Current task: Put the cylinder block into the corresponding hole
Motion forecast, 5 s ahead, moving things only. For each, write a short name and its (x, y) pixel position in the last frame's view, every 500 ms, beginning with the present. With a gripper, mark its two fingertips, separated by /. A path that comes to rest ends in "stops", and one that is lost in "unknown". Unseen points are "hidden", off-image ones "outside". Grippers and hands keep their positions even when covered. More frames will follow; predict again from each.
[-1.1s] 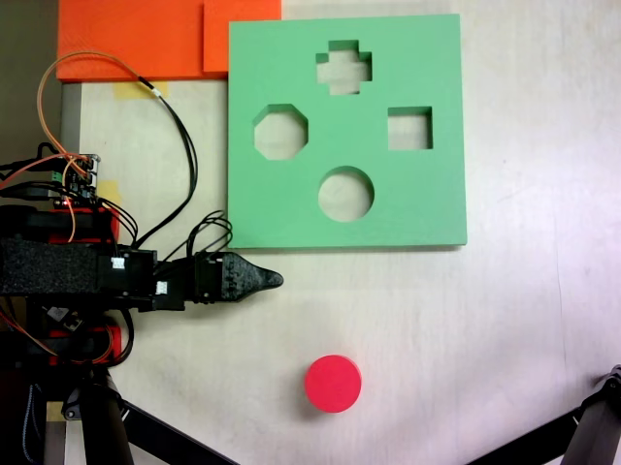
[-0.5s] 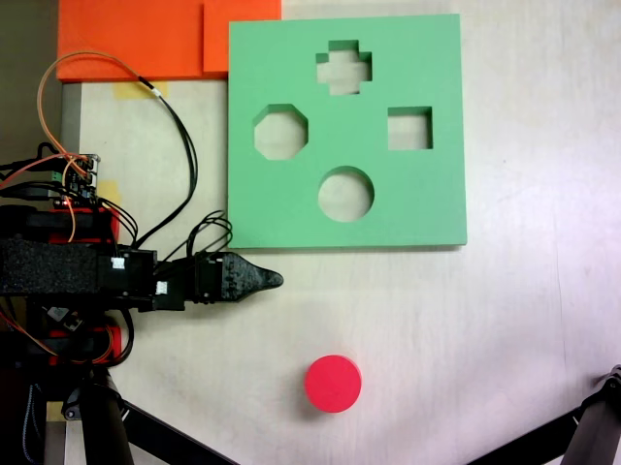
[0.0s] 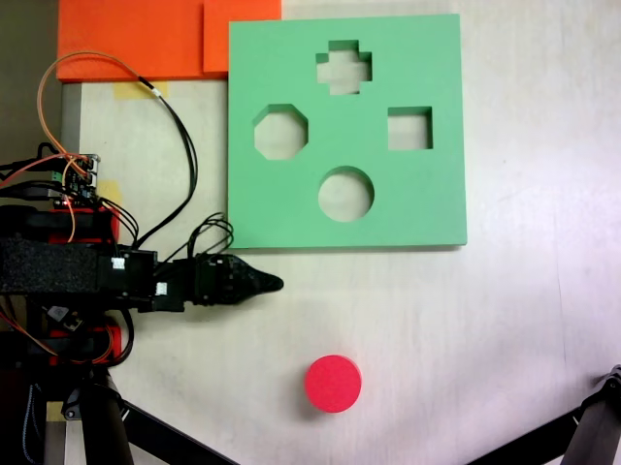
red cylinder block: (333, 384) (333, 384) (333, 384) (333, 384) (339, 381) (347, 377) (351, 351) (349, 292) (347, 232) (347, 201) (348, 190)
black robot gripper: (282, 283)/(281, 285) (283, 306)/(252, 371) (297, 300)/(248, 381) (327, 310)/(278, 390) (348, 325)/(305, 398) (366, 341)/(330, 405) (373, 325)/(348, 386) (365, 262)/(355, 328) (356, 199)/(362, 269) (351, 168)/(365, 238) (347, 158)/(366, 225)

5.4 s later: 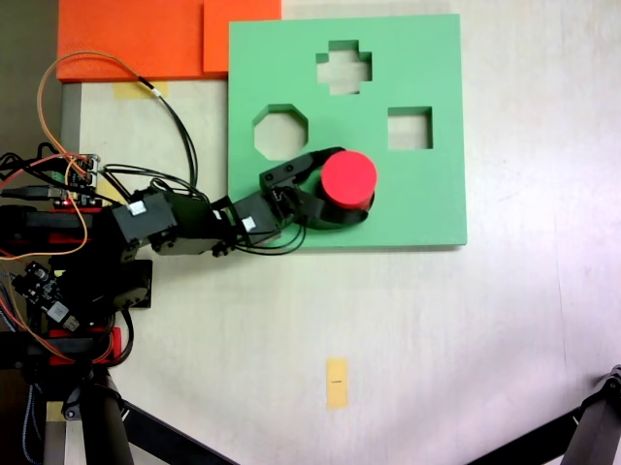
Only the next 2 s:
black robot gripper: (344, 150)/(367, 215) (329, 160)/(343, 249) (311, 203)/(319, 258) (293, 247)/(296, 268) (282, 273)/(282, 273)

